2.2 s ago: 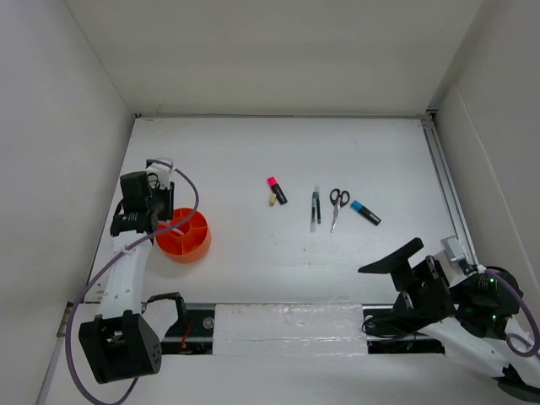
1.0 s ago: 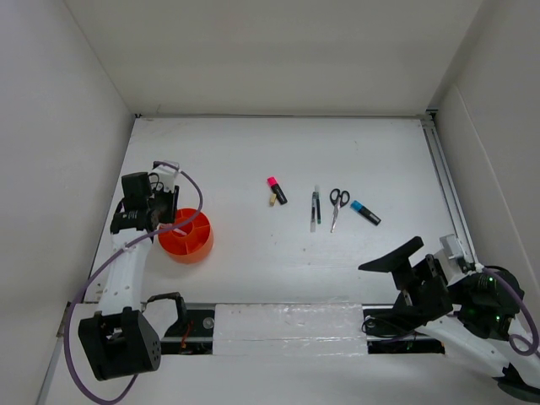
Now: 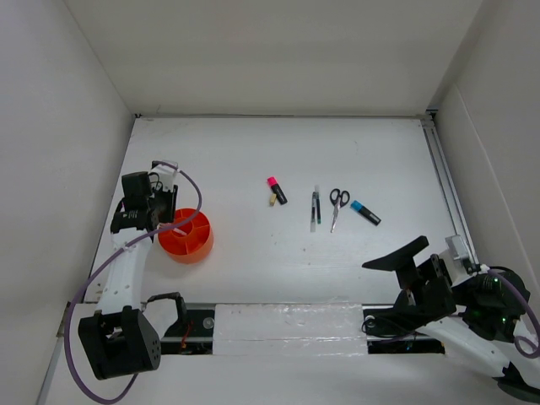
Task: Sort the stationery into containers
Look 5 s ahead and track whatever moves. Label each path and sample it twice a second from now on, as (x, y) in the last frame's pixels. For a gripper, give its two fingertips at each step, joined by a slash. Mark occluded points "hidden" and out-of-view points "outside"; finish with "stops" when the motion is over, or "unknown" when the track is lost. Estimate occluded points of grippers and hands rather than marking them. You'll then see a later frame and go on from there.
robot's left gripper: (165, 207)/(172, 208) (167, 208)/(174, 210) (170, 209)/(176, 210) (170, 209)/(177, 210) (157, 203)/(188, 210) (148, 195)/(180, 199) (143, 148)/(176, 141) (176, 171)/(200, 162) (164, 205)/(191, 209) (179, 202)/(209, 200) (175, 201)/(205, 200)
robot's right gripper: (373, 309)/(363, 265) (373, 308)/(364, 264) (373, 308)/(364, 263) (373, 308)/(364, 263) (373, 308)/(364, 263) (373, 307)/(364, 263) (363, 253)/(370, 229) (322, 201)/(350, 204) (320, 193)/(335, 195) (315, 198)/(328, 199) (319, 206)/(330, 206)

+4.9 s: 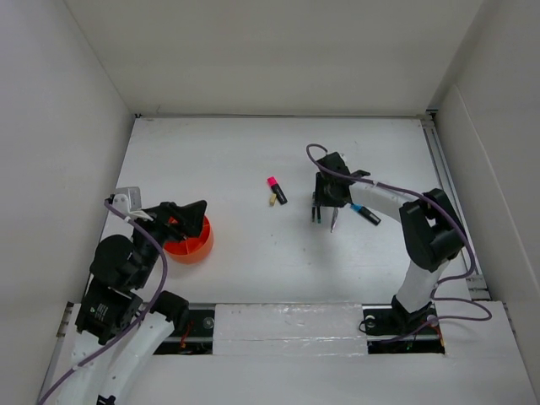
green pen with clear cap: (318, 204) (321, 204) (320, 207) (271, 216) (238, 218) (226, 223) (218, 216) (205, 211) hidden hidden hidden
robot's left gripper: (175, 202)/(204, 200) (176, 201)/(205, 200) (177, 201)/(206, 199) (217, 203)/(243, 208) (212, 202)/(239, 205) (211, 202)/(231, 204) (225, 205)/(227, 206) (197, 195)/(199, 195) (165, 196)/(167, 195) (159, 200)/(161, 199) (165, 202)/(167, 201)
robot's right gripper: (318, 203)/(330, 204) (319, 209)/(326, 209) (321, 211)/(323, 211) (263, 226)/(265, 226) (239, 223)/(241, 222) (225, 235)/(226, 233) (219, 225)/(221, 224) (210, 233)/(229, 218) (242, 239)/(262, 224) (259, 243)/(277, 227) (261, 245)/(279, 230)

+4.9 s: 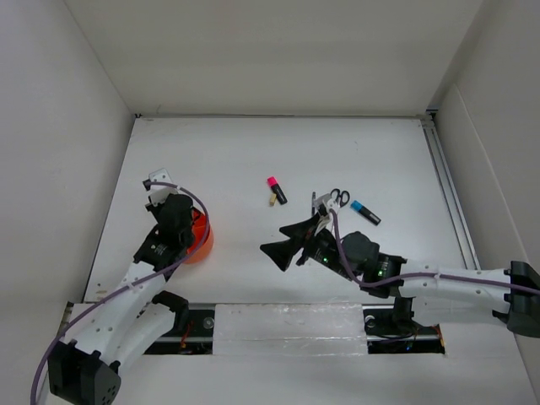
black pen with clear cap: (313, 212) (313, 212) hidden hidden hidden (304, 214) (269, 225) (245, 217) (229, 218) (225, 218) (193, 213)
robot's left gripper: (164, 201)/(167, 200) (163, 203)/(171, 199) (149, 204)/(180, 187) (152, 192)/(182, 184) (163, 191)/(194, 189) (162, 192)/(193, 189) (197, 191)/(226, 197) (205, 193)/(233, 198) (214, 196)/(233, 198) (229, 198)/(231, 198) (180, 185)/(182, 184)
robot's right gripper: (260, 245)/(279, 229) (261, 246)/(279, 229) (270, 218)/(294, 216) (291, 210)/(313, 215) (304, 214)/(322, 218) (312, 215)/(312, 215) (273, 231)/(273, 231) (240, 222)/(240, 222) (227, 223)/(227, 223) (226, 222)/(227, 222) (234, 229)/(255, 218)

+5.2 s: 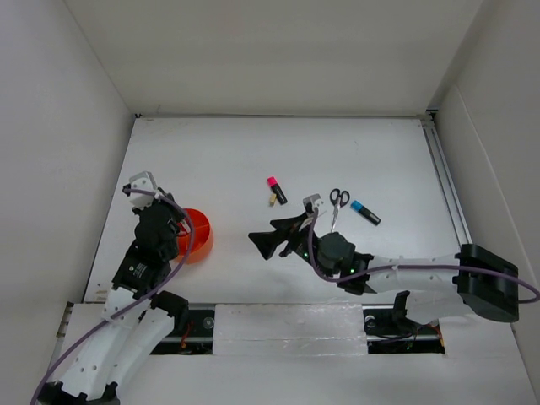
black pen with clear cap: (175, 211) (170, 213) hidden hidden (185, 219) (185, 219) (185, 219) hidden hidden hidden hidden
robot's left gripper: (165, 194)/(167, 193) (161, 193)/(163, 192) (160, 195)/(162, 195) (160, 197)/(167, 194) (149, 202)/(181, 186) (162, 188)/(194, 182) (149, 191)/(175, 184) (148, 196)/(178, 192) (154, 194)/(185, 189) (155, 193)/(186, 190) (151, 194)/(182, 188)
robot's right gripper: (249, 233)/(269, 222) (266, 234)/(285, 221) (279, 236)/(297, 222) (286, 236)/(304, 222) (280, 234)/(302, 223) (279, 200)/(304, 200) (266, 204)/(290, 205) (263, 208)/(277, 208) (269, 202)/(281, 203) (270, 199)/(272, 199) (249, 203)/(252, 202)

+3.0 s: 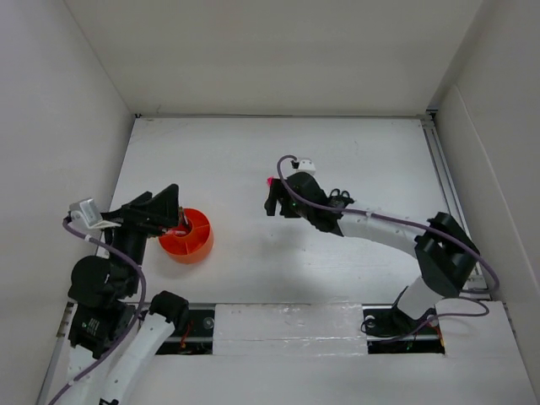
robot's left gripper: (149, 191)/(175, 184) (148, 196)/(178, 192) (154, 194)/(185, 189) (155, 193)/(186, 190) (151, 194)/(182, 188) (146, 197)/(176, 185) (146, 197)/(176, 185) (146, 196)/(177, 185) (147, 196)/(177, 185) (154, 195)/(184, 185) (182, 185)/(209, 184)
robot's right gripper: (266, 204)/(290, 205) (263, 208)/(277, 208) (269, 202)/(281, 203) (270, 199)/(272, 199) (249, 203)/(252, 202) (217, 201)/(220, 200) (206, 210)/(208, 209) (198, 213)/(200, 212) (194, 213)/(196, 212) (190, 215)/(192, 214) (218, 194)/(219, 191)

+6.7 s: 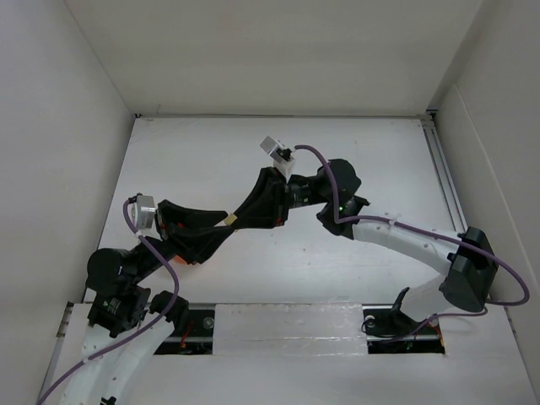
small tan eraser: (231, 219) (229, 219) (228, 219) (226, 220) (224, 220) (222, 221) (220, 221) (218, 221) (217, 222) stops
robot's left gripper: (227, 212)/(232, 223) (225, 211)/(235, 233) (229, 218)/(235, 236) (231, 225)/(233, 233) (231, 226)/(233, 234) (233, 228)/(234, 237) (231, 224)/(233, 231) (229, 221)/(231, 227) (229, 229)/(231, 237) (229, 234)/(231, 242) (225, 225)/(227, 231)
robot's right gripper: (230, 224)/(229, 221) (227, 223)/(226, 220) (224, 229)/(222, 227) (222, 231)/(221, 228) (222, 230)/(220, 227) (222, 231)/(220, 229) (220, 227)/(218, 224) (215, 224)/(214, 221) (216, 234)/(214, 231) (216, 240)/(213, 235) (215, 245)/(208, 227)

